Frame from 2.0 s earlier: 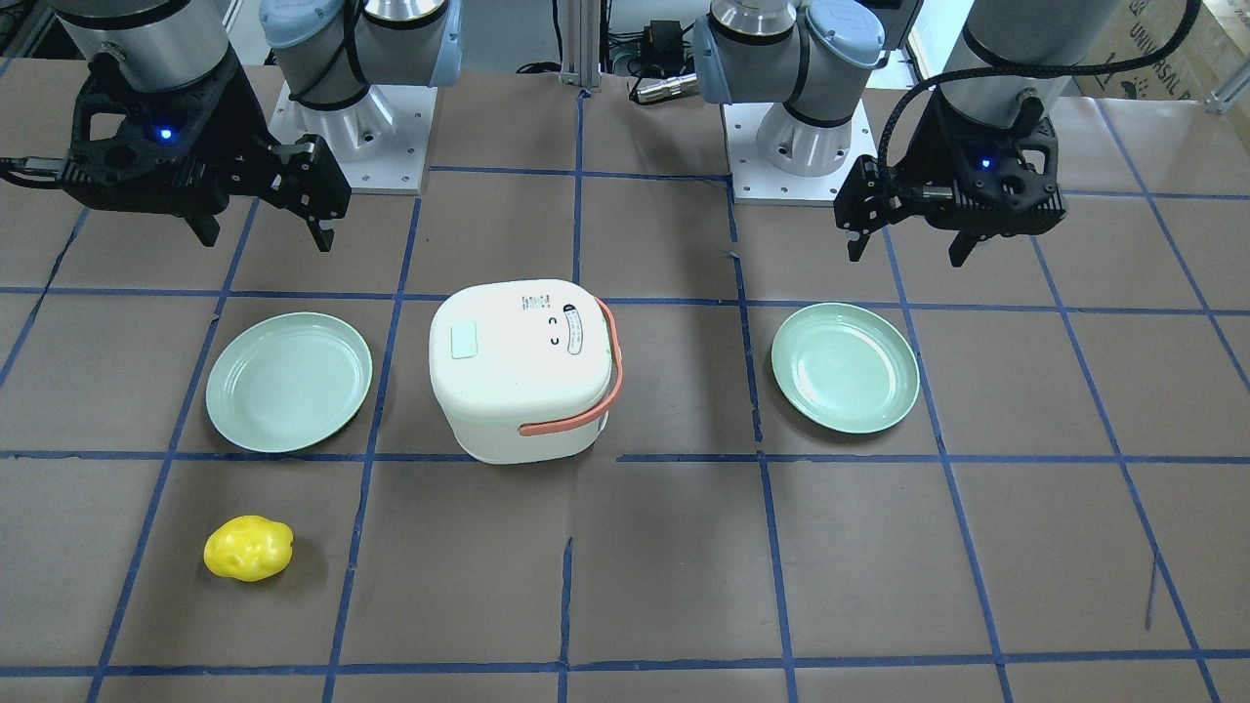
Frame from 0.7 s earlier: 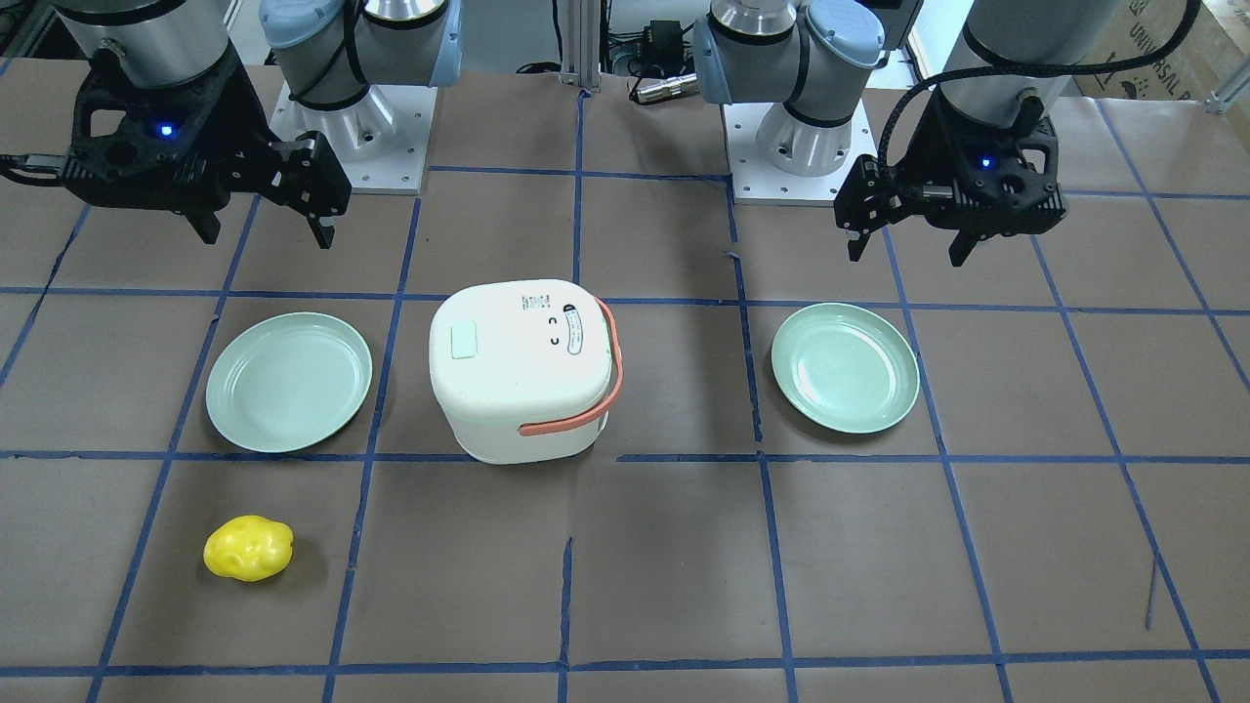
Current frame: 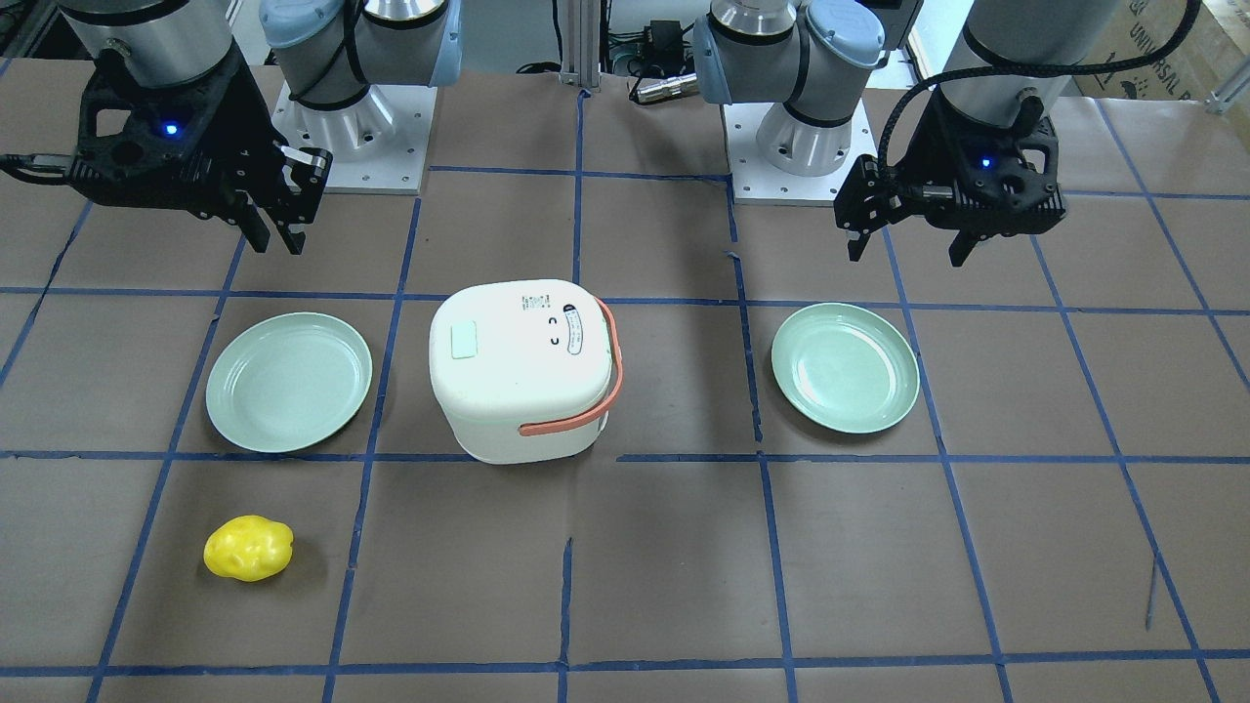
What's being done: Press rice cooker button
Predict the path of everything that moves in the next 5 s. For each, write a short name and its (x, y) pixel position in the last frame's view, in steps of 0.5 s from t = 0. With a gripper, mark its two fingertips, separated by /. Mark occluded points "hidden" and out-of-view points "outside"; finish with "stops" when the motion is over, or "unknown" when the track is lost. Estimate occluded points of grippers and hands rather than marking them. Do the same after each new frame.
white rice cooker lid: (520, 342) (520, 342) (520, 342) (520, 342) (520, 342) (520, 342) (520, 342) (520, 342) (521, 336) (529, 327) (558, 310)
robot's right gripper: (302, 248)/(260, 247) (351, 258)/(350, 258) (417, 298)/(416, 298) (440, 326)/(439, 326) (450, 334)/(449, 334) (459, 336)/(458, 336) (462, 339)/(461, 339) (463, 341)/(462, 341) (464, 342)/(463, 342) (466, 304)/(455, 305) (413, 258)/(369, 260)

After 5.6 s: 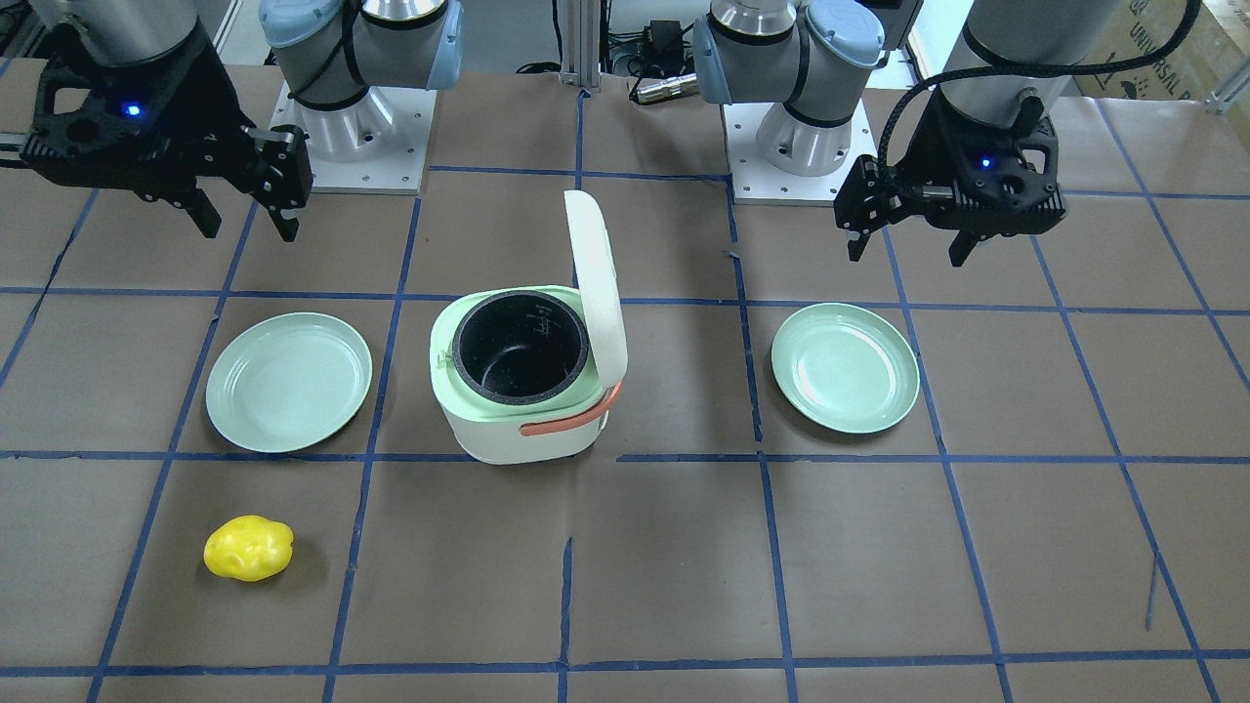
robot's right gripper: (284, 236)/(211, 234) (290, 242)/(215, 238) (310, 246)/(209, 239) stops

